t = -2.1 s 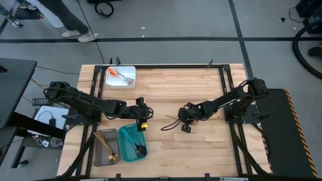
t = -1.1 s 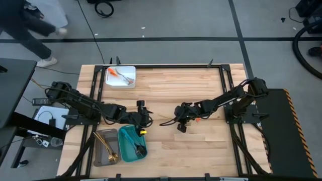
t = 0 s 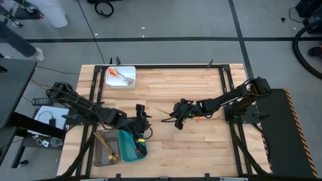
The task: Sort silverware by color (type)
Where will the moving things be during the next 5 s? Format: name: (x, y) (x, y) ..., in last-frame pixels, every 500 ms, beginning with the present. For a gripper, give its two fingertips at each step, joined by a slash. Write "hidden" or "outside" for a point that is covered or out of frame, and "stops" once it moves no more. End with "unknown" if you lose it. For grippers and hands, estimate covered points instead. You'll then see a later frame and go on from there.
gold fork: (169, 115) (169, 115) (169, 115) (168, 115) (167, 116) (166, 117) (165, 119) (162, 122) (158, 125) (150, 128) (141, 131)
robot's left gripper: (152, 117)/(151, 124) (156, 121)/(155, 128) (160, 122)/(159, 128) (163, 115)/(160, 119) (163, 113)/(161, 116) (162, 114)/(162, 115) (162, 116)/(162, 116) (158, 118)/(158, 119) (154, 121)/(154, 122) (145, 123)/(144, 124) (140, 126)/(139, 127)
robot's right gripper: (170, 115)/(170, 115) (170, 115)/(170, 115) (169, 115)/(170, 115) (168, 117)/(168, 117) (167, 118)/(167, 118) (166, 119)/(166, 119) (166, 119)/(166, 118) (166, 122)/(167, 118) stops

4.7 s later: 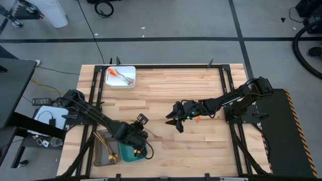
gold fork: (146, 129) (137, 132) (128, 135) (116, 138) (105, 146) (95, 153) (97, 152) (104, 148) stops
robot's left gripper: (142, 126)/(142, 126) (137, 126)/(136, 127) (126, 130)/(126, 131) (108, 135)/(107, 136) (100, 139)/(99, 139) (88, 142)/(87, 143) (92, 142)/(91, 142) (96, 135)/(96, 136) (101, 141)/(101, 141) (103, 141)/(102, 143) (105, 136)/(100, 141)

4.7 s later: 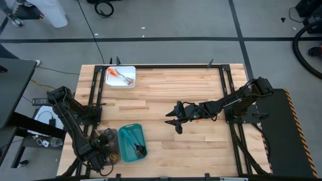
robot's left gripper: (105, 141)/(102, 143) (105, 136)/(101, 141) (103, 139)/(99, 144) (99, 144)/(97, 149) (100, 144)/(98, 147) (100, 145)/(99, 145) (100, 144)/(100, 144) (98, 139)/(98, 140) (104, 139)/(103, 139) (106, 138)/(105, 139) (109, 139)/(108, 140)

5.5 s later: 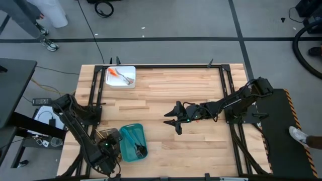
robot's left gripper: (112, 138)/(108, 141) (123, 137)/(121, 142) (131, 129)/(130, 134) (138, 127)/(137, 132) (140, 128)/(139, 132) (140, 120)/(140, 125) (139, 115)/(139, 120) stops
robot's right gripper: (164, 122)/(164, 116) (165, 118)/(167, 112) (167, 115)/(169, 110) (173, 110)/(177, 106) (179, 107)/(184, 104) (192, 109)/(196, 106) (201, 111)/(203, 107) (207, 110)/(206, 106) (205, 111)/(203, 109) (206, 110)/(206, 110) (201, 114)/(201, 114)

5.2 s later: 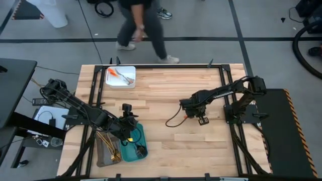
orange-handled fork: (195, 112) (187, 113) (174, 115) (162, 118) (159, 118) (159, 118) (159, 118) (159, 118) (158, 117) (151, 113) (140, 107)
robot's left gripper: (138, 116)/(138, 121) (138, 119)/(137, 124) (144, 123)/(141, 126) (151, 120)/(148, 122) (156, 118)/(154, 119) (159, 115)/(157, 116) (160, 114)/(158, 115) (160, 114)/(158, 115) (159, 115)/(159, 115) (149, 115)/(149, 115) (141, 107)/(141, 108)
robot's right gripper: (199, 115)/(199, 115) (190, 117)/(190, 117) (170, 119)/(170, 119) (159, 120)/(159, 120) (160, 121)/(160, 121) (160, 121)/(160, 121) (159, 121)/(159, 121) (159, 121)/(159, 121) (159, 121)/(159, 121) (157, 118)/(157, 116) (158, 113)/(158, 111)

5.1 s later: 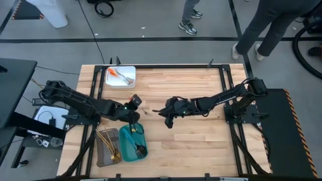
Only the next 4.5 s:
orange-handled fork: (138, 106) (134, 97) (130, 88) (129, 81) (125, 76) (121, 75) (120, 76) hidden hidden hidden
robot's left gripper: (139, 105)/(139, 105) (134, 95)/(134, 95) (132, 86)/(131, 86) (130, 79)/(130, 79) (126, 73)/(126, 73) (121, 68)/(121, 68) (116, 68)/(116, 69) (117, 71)/(117, 71) (119, 74)/(118, 74) (119, 75)/(118, 76)
robot's right gripper: (158, 113)/(159, 111) (161, 116)/(162, 114) (163, 117)/(164, 115) stops

